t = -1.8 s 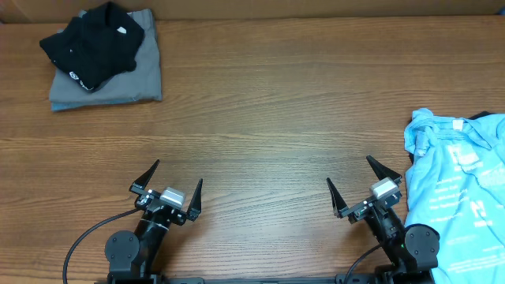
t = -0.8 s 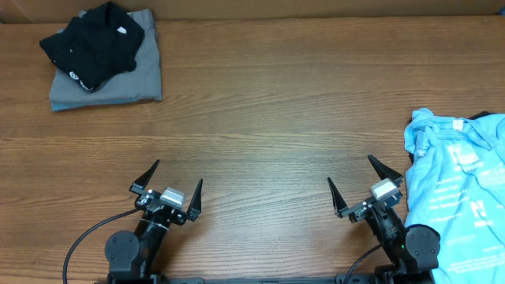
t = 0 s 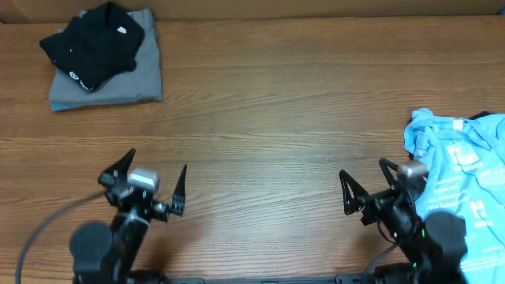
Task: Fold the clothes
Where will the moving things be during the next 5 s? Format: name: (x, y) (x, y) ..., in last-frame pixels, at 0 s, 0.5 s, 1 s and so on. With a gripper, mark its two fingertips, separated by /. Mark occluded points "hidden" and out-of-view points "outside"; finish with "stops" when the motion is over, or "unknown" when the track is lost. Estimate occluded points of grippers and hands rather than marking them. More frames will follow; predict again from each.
robot's left gripper: (134, 150)/(183, 164) (143, 120)/(186, 129) (158, 117)/(197, 127) (159, 107)/(197, 117) (163, 111)/(200, 117) (163, 114)/(200, 117) (164, 116)/(200, 117) stops
robot's right gripper: (341, 172)/(379, 161) (333, 128)/(371, 127) (375, 115)/(404, 134) (390, 145)/(409, 160) (398, 131)/(416, 144) (401, 129)/(415, 140) (404, 140)/(404, 140) (389, 109)/(398, 116) (392, 108)/(405, 118) (396, 117)/(412, 132) (402, 128)/(403, 128)

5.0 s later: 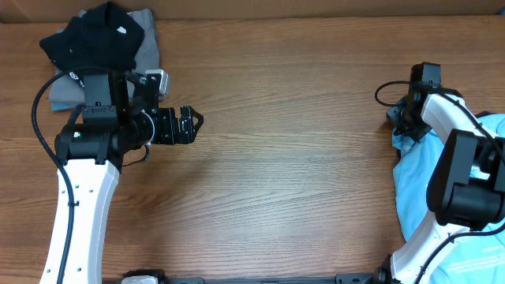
light blue t-shirt: (453, 199) (449, 183) (443, 163) (406, 163) (357, 169) (320, 176) (317, 178) (317, 178) (317, 178) (302, 175) (282, 171)
black t-shirt: (459, 189) (459, 189) (459, 189) (455, 188) (449, 186) (445, 185) stops
robot's left gripper: (164, 119)/(200, 118) (166, 119)/(202, 119) (166, 121)/(202, 121) (166, 122)/(202, 121) (101, 93)/(151, 89) (102, 81)/(154, 79) (218, 72)/(252, 85) (249, 81)/(273, 92) (260, 88)/(269, 93) (232, 87)/(232, 87) (135, 60)/(141, 60)
robot's right gripper: (402, 128)/(403, 128) (416, 80)/(417, 80) (414, 59)/(414, 59) (373, 39)/(373, 39) (194, 116)/(210, 110) (249, 73)/(280, 70) (329, 56)/(362, 60) (333, 68)/(366, 73) (336, 80)/(370, 85) (341, 84)/(371, 91) (366, 77)/(397, 93)

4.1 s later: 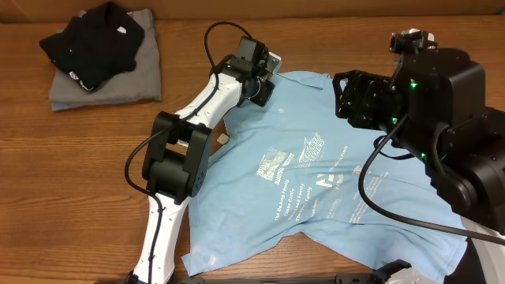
light blue t-shirt: (317, 178) (298, 174) (278, 170) (259, 166) (259, 166) (259, 166) (258, 157) stops
robot's left gripper: (263, 91)/(264, 91) (210, 79)/(210, 79) (124, 53)/(139, 54) (183, 53)/(200, 59) (303, 119)/(305, 121) (318, 130)/(318, 132) (276, 79)/(282, 82) (244, 16)/(258, 20) outside/(250, 6) (179, 2)/(216, 16) (151, 5)/(199, 22)
robot's right gripper: (336, 80)/(370, 86) (339, 84)/(368, 91) (384, 77)/(415, 96) (406, 80)/(435, 103) (429, 87)/(455, 112) (429, 86)/(456, 111) (429, 86)/(456, 111) (413, 91)/(442, 113) (365, 130)/(389, 146) (366, 146)/(377, 154) (421, 155)/(426, 160)

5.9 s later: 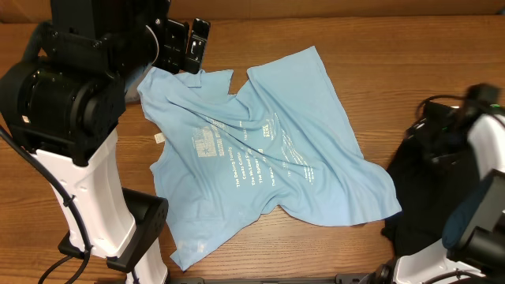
light blue t-shirt: (260, 154) (260, 154) (260, 154) (260, 154) (260, 154) (266, 153) (272, 153) (273, 153) (273, 153) (278, 151) (287, 148)
black t-shirt: (448, 188) (458, 194) (464, 197) stops
robot's left gripper: (138, 4)/(200, 26) (137, 4)/(199, 25) (137, 5)/(198, 26) (133, 9)/(197, 32) (160, 23)/(215, 46) (167, 29)/(220, 51) (169, 30)/(221, 52) (167, 31)/(219, 53) (169, 36)/(220, 57) stops
robot's right gripper: (406, 138)/(427, 163) (422, 174)/(427, 180) (490, 135)/outside (387, 82)/(413, 95) (339, 98)/(362, 103) (324, 106)/(334, 107) (396, 104)/(397, 105) (392, 92)/(409, 102) (374, 76)/(393, 84) (371, 98)/(371, 98) (432, 105)/(437, 111)

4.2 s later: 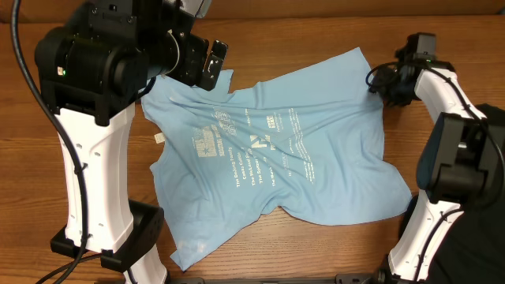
light blue t-shirt: (273, 153) (281, 150) (290, 146) (297, 144) (297, 144) (297, 139) (287, 134) (281, 131) stops
robot's left gripper: (169, 36)/(220, 57) (169, 36)/(220, 57) (177, 39)/(225, 58) (220, 55)/(238, 62) (244, 72)/(244, 72) (223, 60)/(223, 60) (177, 31)/(194, 31) (113, 5)/(154, 10) (77, 70)/(137, 74) (159, 178)/(186, 173) (188, 222)/(208, 212)
robot's right gripper: (370, 87)/(387, 94) (385, 98)/(385, 99) (431, 102)/(441, 112) (441, 51)/(455, 64) (403, 66)/(419, 76) (399, 73)/(415, 84) (398, 80)/(416, 92) (413, 77)/(435, 90) (415, 97)/(442, 112) (410, 101)/(441, 119) (408, 99)/(441, 119)

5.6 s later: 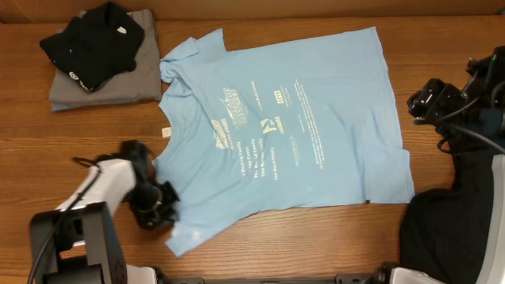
light blue t-shirt: (277, 133) (260, 137) (260, 137) (260, 137) (266, 142) (269, 143) (269, 144) (269, 144) (267, 144) stops
robot's left gripper: (176, 220)/(177, 220) (133, 218)/(134, 217) (129, 218)/(133, 215) (128, 218)/(132, 214) (121, 224)/(139, 208) (136, 171)/(149, 160) (172, 123)/(176, 122) (160, 117)/(166, 116) (150, 123)/(150, 123) (119, 126)/(123, 123) (112, 115)/(130, 108)
robot's right gripper: (409, 103)/(440, 123) (395, 118)/(424, 137) (385, 183)/(403, 201) (376, 217)/(379, 221) (408, 218)/(409, 218) (415, 218)/(415, 219) (415, 216)/(417, 219) (427, 175)/(443, 206) (420, 161)/(434, 189) (390, 119)/(415, 138) (381, 114)/(402, 130)

